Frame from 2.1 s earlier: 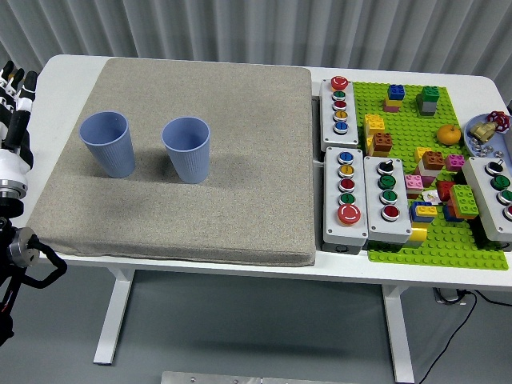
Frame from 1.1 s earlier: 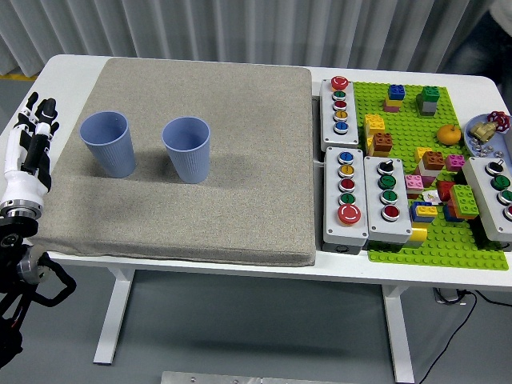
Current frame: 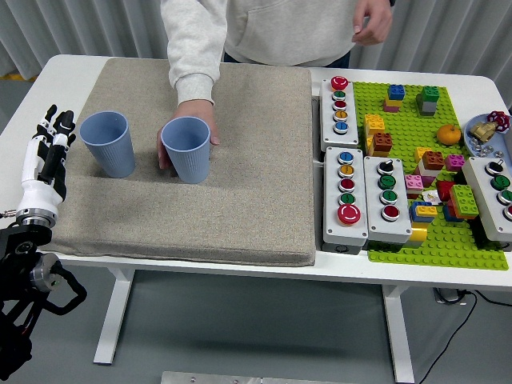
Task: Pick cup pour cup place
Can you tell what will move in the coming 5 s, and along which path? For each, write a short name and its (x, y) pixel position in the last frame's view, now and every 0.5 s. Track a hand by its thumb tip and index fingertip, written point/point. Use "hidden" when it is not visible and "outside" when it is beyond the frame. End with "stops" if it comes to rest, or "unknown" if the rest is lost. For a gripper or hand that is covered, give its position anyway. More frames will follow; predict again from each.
white robot hand: (70, 112)/(54, 106) (66, 107)/(50, 100) (65, 107)/(50, 100) (68, 110)/(52, 104) (77, 115)/(61, 109) (87, 121)/(71, 116) (94, 125)/(77, 120) (104, 127)/(83, 119) (109, 128)/(85, 117) (115, 130)/(87, 116) (121, 135)/(88, 116)
human hand, grey sleeve on the left: (217, 143)/(166, 166) (210, 156)/(172, 176) (198, 79)/(175, 97) (220, 17)/(210, 23) outside outside outside outside outside outside outside
human hand, grey sleeve on the right: (357, 31)/(354, 39) (324, 29)/(324, 36) (339, 27)/(343, 32) (349, 8)/(353, 11) outside outside outside outside outside outside outside

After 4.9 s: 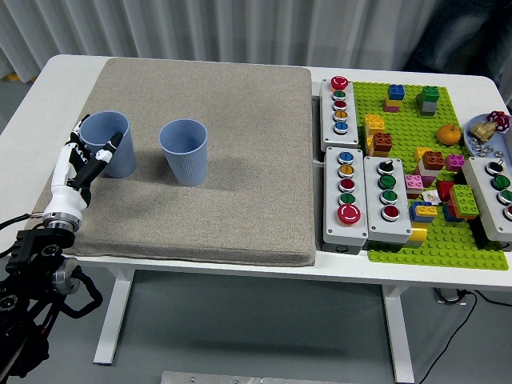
white robot hand: (120, 134)/(88, 116) (123, 138)/(88, 117) (125, 145)/(90, 120) (126, 147)/(92, 123) (129, 146)/(94, 124) (131, 144)/(97, 126) (132, 144)/(98, 126) (131, 143)/(98, 125) (130, 142)/(100, 124) (130, 139)/(100, 121) (129, 138)/(98, 118)

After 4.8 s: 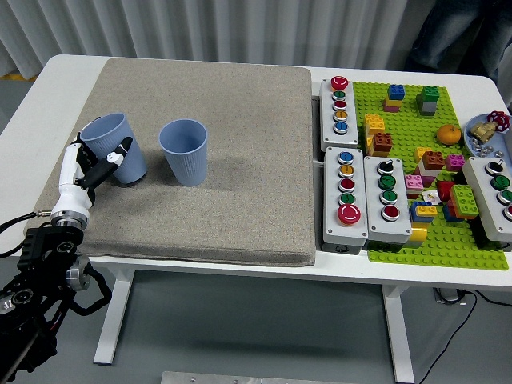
blue ribbed cup: (114, 147) (113, 147) (111, 145) (110, 143) (110, 142) (108, 142) (106, 138) (103, 120) (119, 108) (134, 100) (127, 96)
white robot hand: (130, 138)/(99, 118) (128, 138)/(97, 118) (126, 136)/(96, 116) (124, 133)/(95, 113) (124, 132)/(94, 112) (123, 132)/(93, 112) (124, 130)/(92, 106) (127, 118)/(89, 84) (144, 118)/(111, 70) (158, 121)/(134, 60) (148, 121)/(135, 58)
human hand, black sleeve on the left: outside outside outside outside outside outside outside outside outside (49, 53)/(44, 59) (66, 35)/(61, 42)
human hand, black sleeve on the right: outside outside outside outside outside outside outside outside outside (165, 12)/(171, 12) (174, 21)/(180, 22)

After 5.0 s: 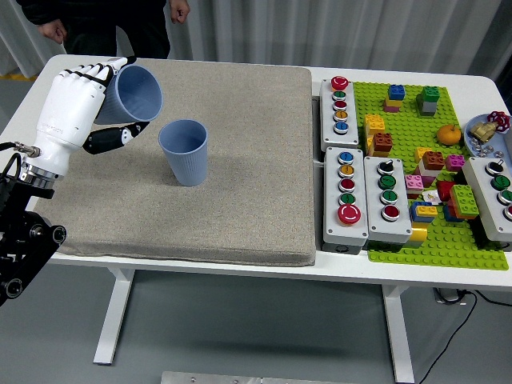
blue ribbed cup: (127, 96) (137, 103) (143, 109) (145, 110) (146, 110) (147, 112) (147, 110) (146, 108) (144, 108) (132, 95) (114, 101)
white robot hand: (148, 121)/(135, 58) (155, 130)/(149, 69) (159, 137)/(160, 76) (159, 138)/(163, 79) (159, 138)/(167, 80) (159, 139)/(168, 83) (159, 138)/(168, 82) (158, 136)/(168, 80) (157, 136)/(166, 80) (151, 121)/(146, 61) (138, 117)/(113, 66)
human hand, black sleeve on the left: (66, 35)/(61, 42) (67, 41)/(62, 46) (67, 45)/(62, 49) stops

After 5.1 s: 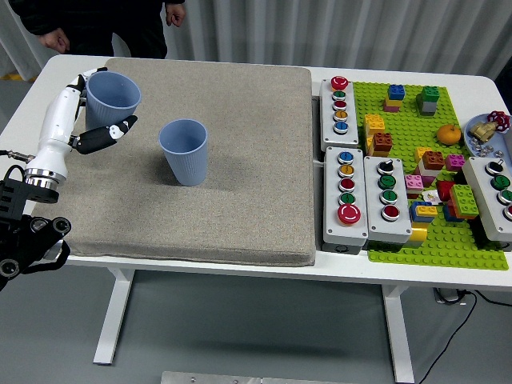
blue ribbed cup: (110, 104) (96, 140) (95, 143) (104, 144) (110, 149) (111, 151) stops
white robot hand: (135, 118)/(106, 69) (118, 130)/(85, 107) (118, 133)/(83, 112) (126, 136)/(89, 113) (132, 144)/(93, 121) (134, 146)/(94, 121) (136, 146)/(93, 118) (133, 148)/(86, 117) (114, 142)/(64, 108) (84, 124)/(27, 93) (63, 118)/(5, 92)
human hand, black sleeve on the left: (69, 47)/(64, 51) (50, 47)/(45, 52) (67, 50)/(59, 54) (100, 45)/(93, 49) (113, 45)/(107, 49) (113, 49)/(106, 52) (111, 46)/(104, 48) (106, 38)/(98, 40) (98, 34)/(90, 38) (93, 37)/(86, 40) (93, 39)/(85, 42)
human hand, black sleeve on the right: (169, 24)/(176, 25) (166, 32)/(172, 34) (173, 47)/(179, 52) (181, 42)/(188, 47) (176, 41)/(183, 46) (177, 46)/(183, 52) (195, 56)/(200, 61) (205, 51)/(211, 55) (197, 32)/(202, 35) (192, 32)/(197, 35) (191, 33)/(196, 36)

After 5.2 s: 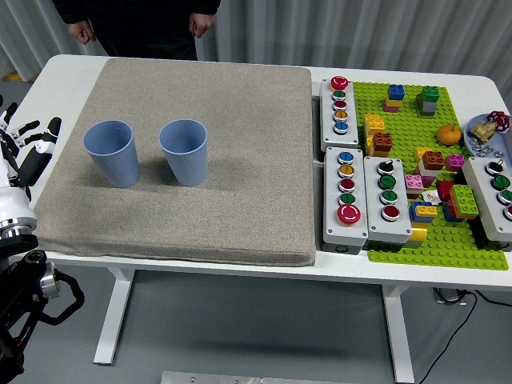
white robot hand: (57, 119)/(0, 96) (69, 116)/(19, 93) (72, 109)/(43, 92) (56, 100)/(49, 93) (44, 95)/(43, 89) (40, 91)/(39, 85) (38, 87)/(36, 81) (36, 86)/(34, 81) stops
human hand, black sleeve on the left: (94, 39)/(86, 42) (94, 40)/(87, 43) (95, 40)/(88, 43) (96, 40)/(89, 43) (97, 40)/(90, 44) (99, 41)/(91, 45) (100, 43)/(92, 46) (100, 44)/(93, 47) (101, 45)/(93, 48) (104, 47)/(96, 50) (106, 49)/(99, 51)
human hand, black sleeve on the right: (191, 33)/(197, 36) (192, 33)/(198, 36) (193, 34)/(199, 37) (195, 34)/(200, 38) (197, 35)/(202, 39) (198, 36)/(204, 40) (200, 37)/(205, 41) (200, 39)/(206, 43) (201, 45)/(207, 48) (207, 55)/(212, 56) (213, 58)/(219, 62)

